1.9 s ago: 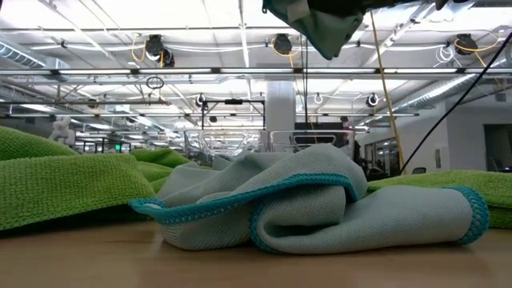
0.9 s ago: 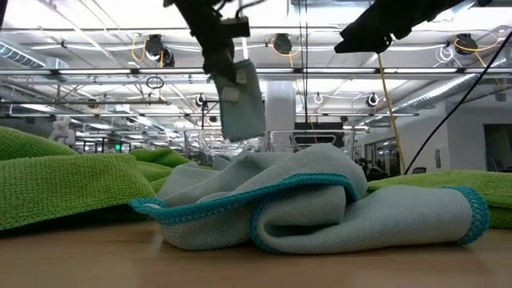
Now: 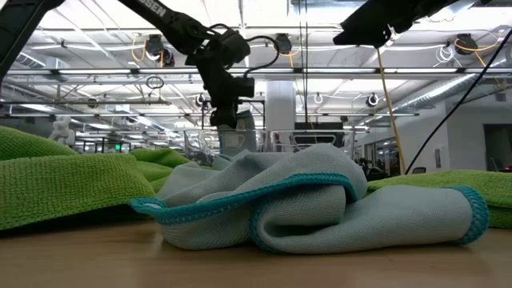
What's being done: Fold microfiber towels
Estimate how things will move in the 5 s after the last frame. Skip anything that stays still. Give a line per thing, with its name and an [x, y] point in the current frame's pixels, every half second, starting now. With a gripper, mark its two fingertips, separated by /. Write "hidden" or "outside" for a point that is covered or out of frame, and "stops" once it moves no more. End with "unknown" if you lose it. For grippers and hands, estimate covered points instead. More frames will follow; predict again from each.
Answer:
folded light blue towel: [238, 142] [237, 142] [237, 146] [237, 150] [238, 151] [236, 152] [233, 157] [230, 164] hidden hidden hidden
robot's left gripper: [238, 127]/[238, 127] [238, 127]/[238, 127] [234, 142]/[233, 143] [236, 141]/[235, 142] [235, 144]/[233, 146] [238, 134]/[235, 139] [240, 131]/[238, 132] [244, 137]/[245, 138] [232, 166]/[233, 168] [236, 141]/[238, 143] [240, 157]/[241, 157]

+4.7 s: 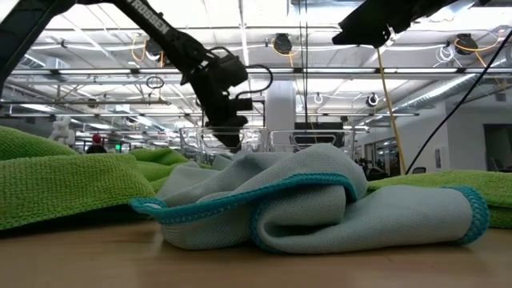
light blue towel with teal trim: [308, 206] [308, 206] [308, 206] [308, 206] [308, 206] [308, 206] [308, 206] [309, 205] [311, 203] [306, 184] [242, 125]
robot's left gripper: [239, 153]/[242, 154] [240, 168]/[240, 168] [232, 166]/[232, 166] [245, 108]/[245, 108] [253, 49]/[254, 45] [198, 54]/[165, 21] [121, 85]/outside [157, 150]/[84, 199] [185, 203]/[159, 235] [183, 148]/[182, 149] [223, 16]/[223, 16]
robot's right gripper: [338, 28]/[333, 41] [337, 27]/[333, 40] [339, 28]/[334, 41] [352, 33]/[345, 50] [368, 23]/[354, 45] [387, 20]/[368, 52] [396, 15]/[377, 52] [383, 20]/[370, 58] [376, 26]/[366, 60] [373, 20]/[365, 55] outside/[329, 0]

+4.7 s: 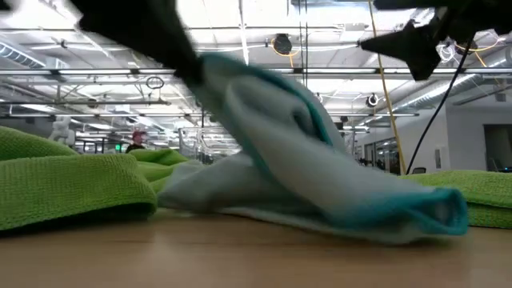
light blue towel with teal trim: [298, 163] [214, 106] [225, 114] [230, 118] [234, 123] [250, 122] [256, 106] [274, 92] [304, 91] [310, 93] [310, 93]
robot's left gripper: [209, 78]/[209, 78] [216, 16]/[216, 16] [223, 21]/[224, 20] [227, 34]/[227, 34] [237, 21]/[237, 21] [233, 28]/[237, 25] [219, 41]/[226, 38] [208, 71]/[215, 74] outside [255, 45]/[274, 26] [270, 11]/[271, 9]
robot's right gripper: [371, 7]/[361, 44] outside/[300, 2] [240, 8]/[250, 34] [227, 30]/[240, 44] [234, 44]/[235, 45] [259, 40]/[259, 41] outside outside outside outside outside

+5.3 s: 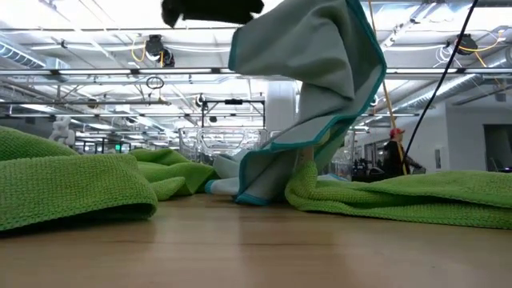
light blue towel with teal trim: [310, 91] [310, 91] [296, 82] [302, 110] [298, 110] [298, 110] [301, 110] [302, 110] [302, 110] [295, 107] [287, 103]
robot's left gripper: [255, 23]/[264, 12] [256, 21]/[257, 20] outside [147, 52]/[148, 58] [189, 85]/[210, 75] [209, 110]/[233, 99] [220, 129]/[233, 125] [225, 122]/[226, 122] [209, 150]/[235, 132] [230, 147]/[241, 138] [223, 104]/[223, 104]

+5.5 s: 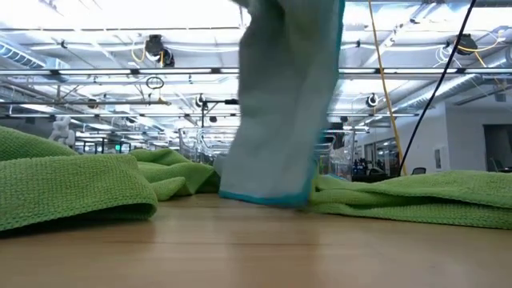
light blue towel with teal trim: [280, 100] [254, 93] [267, 102] [304, 124] [311, 131] [311, 132] [307, 130] [311, 129] [312, 129] [317, 129] [336, 133]
green microfiber towel: [414, 198] [405, 197] [404, 198] [407, 199] stops
robot's left gripper: outside outside outside outside outside outside outside outside outside outside [269, 26]/outside
robot's right gripper: outside outside outside outside outside outside outside/[294, 8] outside [269, 6]/[272, 24] outside outside

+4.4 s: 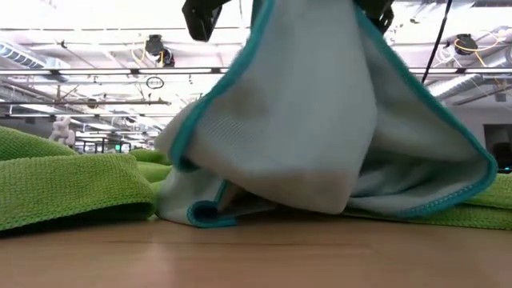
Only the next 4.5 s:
light blue towel with teal trim: [314, 128] [332, 132] [350, 136] [364, 138] [324, 124] [305, 114] [321, 109] [338, 104] [344, 144] [288, 114]
robot's left gripper: outside outside [320, 87]/[316, 57] [363, 94]/[358, 80] [305, 19]/[305, 18] outside outside outside outside [223, 26]/[223, 26]
robot's right gripper: outside outside [420, 21]/[419, 21] [417, 25]/[416, 25] outside outside outside outside outside [279, 26]/[279, 26]

